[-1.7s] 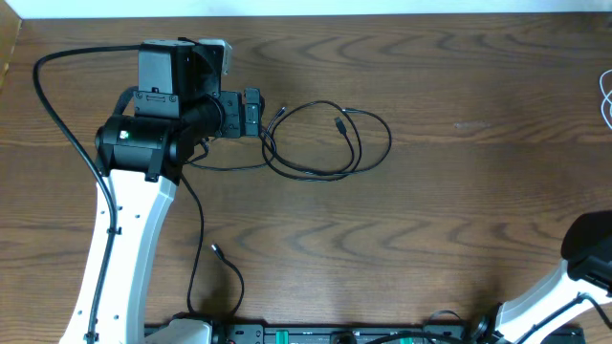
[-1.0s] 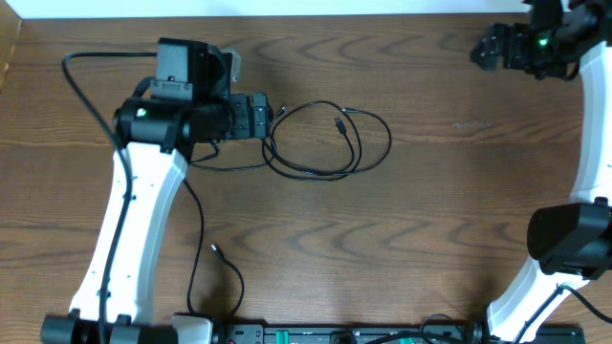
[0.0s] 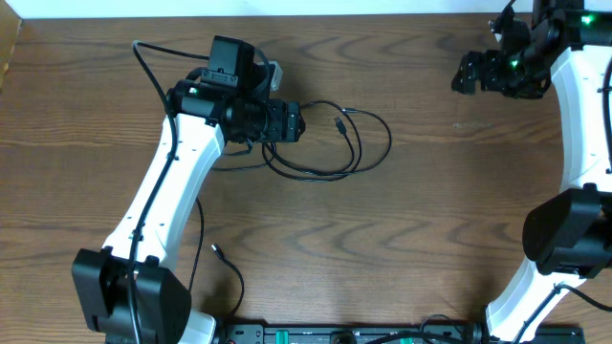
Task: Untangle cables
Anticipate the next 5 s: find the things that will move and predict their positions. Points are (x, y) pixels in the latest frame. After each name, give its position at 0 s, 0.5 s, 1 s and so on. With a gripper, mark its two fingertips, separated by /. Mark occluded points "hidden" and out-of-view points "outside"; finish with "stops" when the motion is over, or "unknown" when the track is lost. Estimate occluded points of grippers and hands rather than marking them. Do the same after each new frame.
short black cable: (312, 142) (312, 142) (312, 142) (312, 142) (312, 142) (312, 142) (312, 142) (312, 142) (312, 142) (313, 142) (324, 150)
robot's left gripper: (266, 125)/(304, 126) (274, 136)/(306, 135) (274, 148)/(304, 142) (286, 163)/(312, 154) (291, 164)/(316, 155) (288, 166)/(313, 157) (287, 171)/(312, 161) (291, 170)/(316, 161) (292, 168)/(314, 159) (295, 170)/(310, 164) (299, 172)/(309, 168)
robot's right gripper: (453, 87)/(498, 90) (449, 96)/(493, 100) stops

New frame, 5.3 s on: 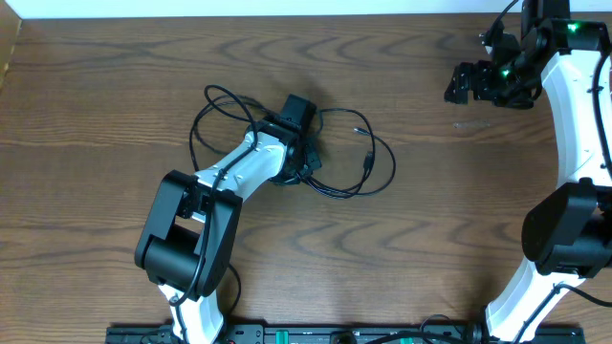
short black cable: (333, 157) (330, 154) (323, 155) (315, 160) (315, 160) (297, 148) (296, 135) (302, 120) (302, 101) (277, 78) (261, 73)
long black cable: (260, 181) (266, 180) (272, 181) stops
robot's left gripper: (304, 170)/(305, 169) (305, 139)/(306, 139) (300, 116)/(301, 116) (293, 113)/(295, 112) (293, 108)/(294, 107) (285, 89)/(287, 88) (277, 64)/(279, 63) (265, 40)/(268, 40) (245, 12)/(248, 12) outside outside
robot's right gripper: (446, 97)/(490, 101) (445, 97)/(489, 101) (445, 97)/(489, 101) (442, 97)/(486, 101) (441, 97)/(485, 101) (441, 97)/(485, 100) (441, 97)/(485, 101) (441, 97)/(485, 101) (433, 94)/(474, 97) (386, 88)/(424, 84) (322, 86)/(354, 70)

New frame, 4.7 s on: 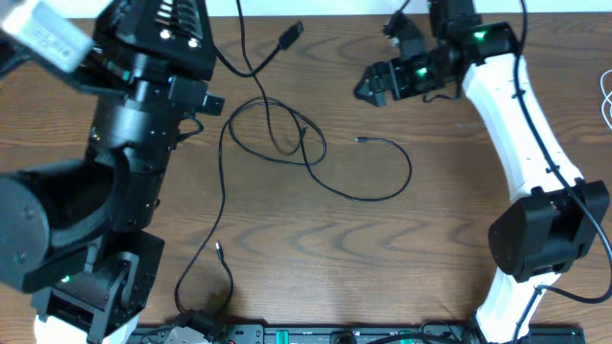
short black cable: (261, 70) (261, 75) (261, 80) (263, 89) (259, 95) (258, 96) (298, 103) (422, 52) (560, 128) (592, 145) (598, 139)
robot's left gripper: outside outside outside outside outside outside (209, 36)/(231, 33) (199, 62)/(237, 54) (201, 62)/(241, 54) (207, 60)/(246, 53) (214, 58)/(253, 50)
robot's right gripper: (357, 92)/(393, 83) (297, 83)/(321, 60) (279, 92)/(296, 65) (277, 93)/(290, 64) (245, 108)/(247, 72) (231, 81)/(232, 77) (305, 64)/(305, 64) outside outside outside outside

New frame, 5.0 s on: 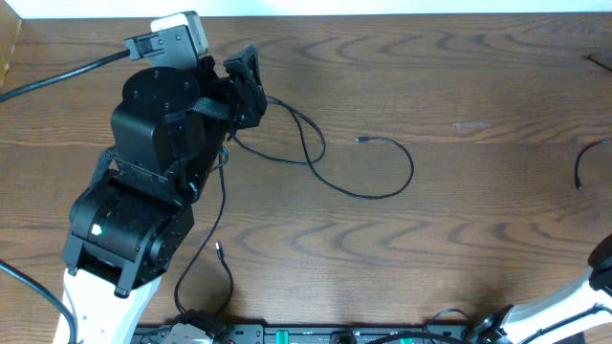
short black cable: (598, 139) (593, 143) (591, 148) stops
long black cable: (274, 181) (274, 181) (274, 181) (274, 181) (274, 181) (274, 181) (284, 173) (309, 150) (334, 128) (397, 105) (516, 81)
robot's left gripper: (214, 58)/(253, 50) (215, 64)/(254, 57) (172, 94)/(231, 78) (126, 135)/(178, 107) stops
robot's right gripper: outside (595, 55)/outside (456, 53)/(498, 59) (360, 75)/(399, 66) (292, 122)/(322, 107) (283, 141)/(310, 123) (289, 142)/(311, 129) (303, 144)/(309, 142) (338, 126)/(338, 126) (542, 9)/(542, 9) outside

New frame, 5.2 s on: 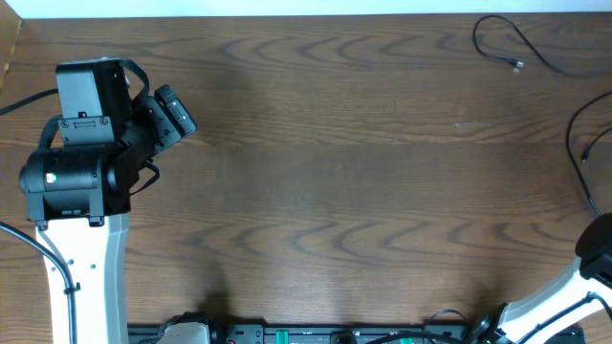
long black cable: (564, 72) (572, 124) stops
robot's right gripper: outside outside (514, 40)/(574, 46) (479, 80)/(540, 76) (481, 75)/(543, 70) (454, 40)/(518, 14) (456, 104)/(520, 79) (449, 178)/(508, 161) (443, 196)/(498, 180) (441, 199)/(495, 185) (441, 200)/(495, 185)

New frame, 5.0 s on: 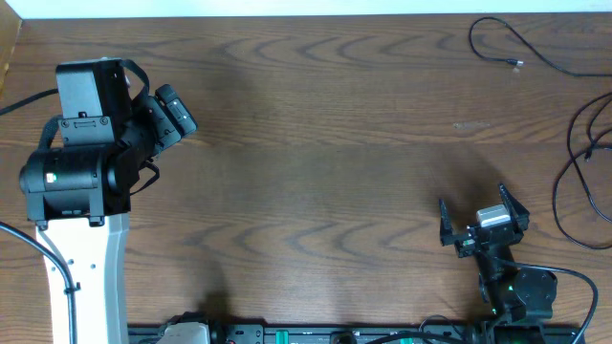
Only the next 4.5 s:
robot's left gripper: (128, 135)/(179, 106) (122, 142)/(174, 112) (135, 127)/(188, 109) (162, 167)/(211, 160) (169, 187)/(218, 183) (172, 196)/(220, 192) stops

